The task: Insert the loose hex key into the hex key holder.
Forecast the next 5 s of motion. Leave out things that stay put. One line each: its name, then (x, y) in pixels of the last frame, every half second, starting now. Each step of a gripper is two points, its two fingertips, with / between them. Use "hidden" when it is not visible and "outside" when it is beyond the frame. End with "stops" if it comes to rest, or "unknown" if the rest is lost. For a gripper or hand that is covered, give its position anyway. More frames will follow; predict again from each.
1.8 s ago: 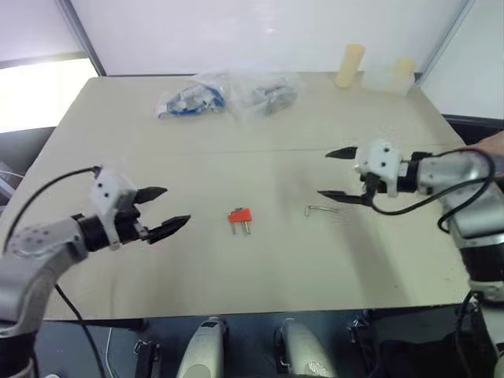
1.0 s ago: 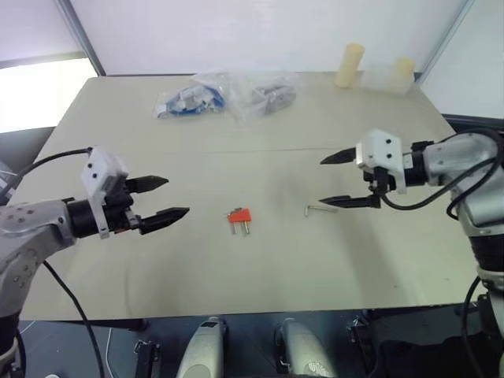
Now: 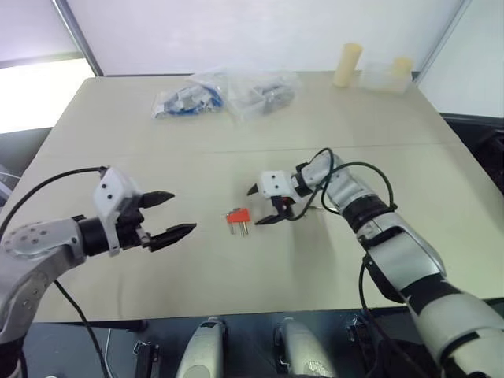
orange hex key holder: (238, 217) (236, 216) (233, 216) (232, 212) (234, 179) (235, 165) (235, 170) (234, 176) stops
left gripper: (175, 195)/(197, 224) (172, 196)/(195, 226) (170, 197)/(192, 227) (169, 197)/(191, 228) (193, 166)/(214, 192) (212, 158)/(227, 177) (220, 159)/(229, 171) (228, 161)/(232, 165) (228, 162)/(235, 170) (232, 163)/(242, 179) (233, 166)/(244, 181)
right gripper: (247, 195)/(254, 224) (243, 199)/(249, 222) (239, 203)/(244, 220) (235, 203)/(239, 215) (241, 170)/(243, 182) (243, 156)/(245, 168) (242, 161)/(244, 174) (240, 166)/(243, 179) stops

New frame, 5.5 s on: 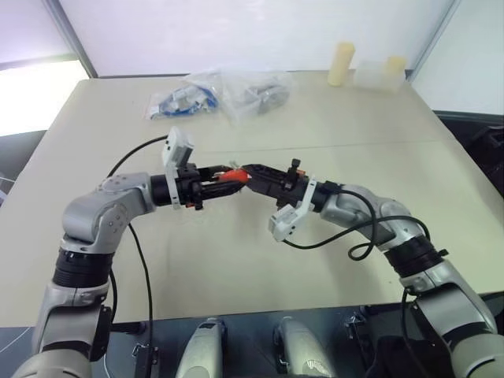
orange hex key holder: (234, 177) (233, 181) (230, 185) (227, 188) (228, 193) (227, 194) (227, 190) (229, 177) (230, 170) (232, 168) (234, 165)
silver hex key: (313, 207) (313, 207) (313, 207) (313, 207) (313, 207) (313, 202) (302, 182) (263, 136) (237, 134) (231, 141) (232, 138)
left gripper: (233, 169)/(245, 183) (233, 176)/(241, 181) (231, 180)/(238, 186) (229, 185)/(235, 191) (229, 189)/(235, 197) (230, 190)/(235, 198) (229, 186)/(235, 193) (230, 173)/(237, 179) (232, 165)/(238, 172) (233, 163)/(240, 168) (234, 160)/(241, 166)
right gripper: (240, 166)/(244, 182) (252, 166)/(254, 185) (276, 164)/(276, 191) (299, 162)/(297, 197) (304, 177)/(307, 208) (305, 190)/(306, 204) (294, 177)/(294, 181) (259, 123)/(258, 127) (234, 118)/(232, 123) (227, 124)/(224, 130) (228, 120)/(225, 126)

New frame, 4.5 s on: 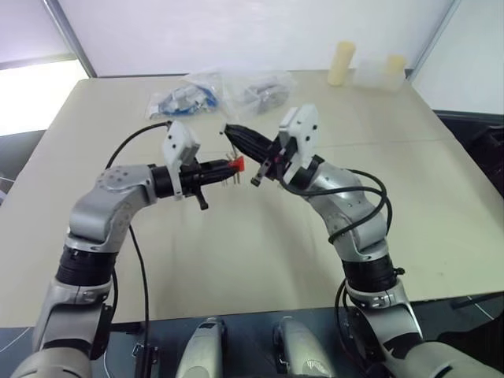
orange hex key holder: (232, 168) (234, 165) (234, 164) (233, 163) (232, 160) (235, 161) (252, 179) (266, 196) (264, 206) (259, 210) (256, 210)
silver hex key: (231, 141) (232, 138) (233, 137) (234, 138) (235, 138) (239, 144) (258, 171) (273, 196) (271, 206) (266, 207) (263, 206)
left gripper: (233, 163)/(239, 169) (234, 160)/(241, 166) (235, 159)/(241, 165) (233, 158)/(240, 164) (232, 155)/(239, 161) (235, 156)/(242, 162) (250, 174)/(257, 180) (264, 191)/(270, 196) (264, 203)/(270, 206) (262, 207)/(267, 207) (261, 203)/(268, 200)
right gripper: (227, 124)/(224, 130) (228, 120)/(225, 127) (229, 119)/(226, 125) (230, 119)/(227, 126) (231, 120)/(228, 126) (236, 126)/(232, 134) (256, 155)/(250, 169) (276, 179)/(267, 199) (298, 165)/(289, 188) (302, 160)/(293, 183) (297, 164)/(288, 187)

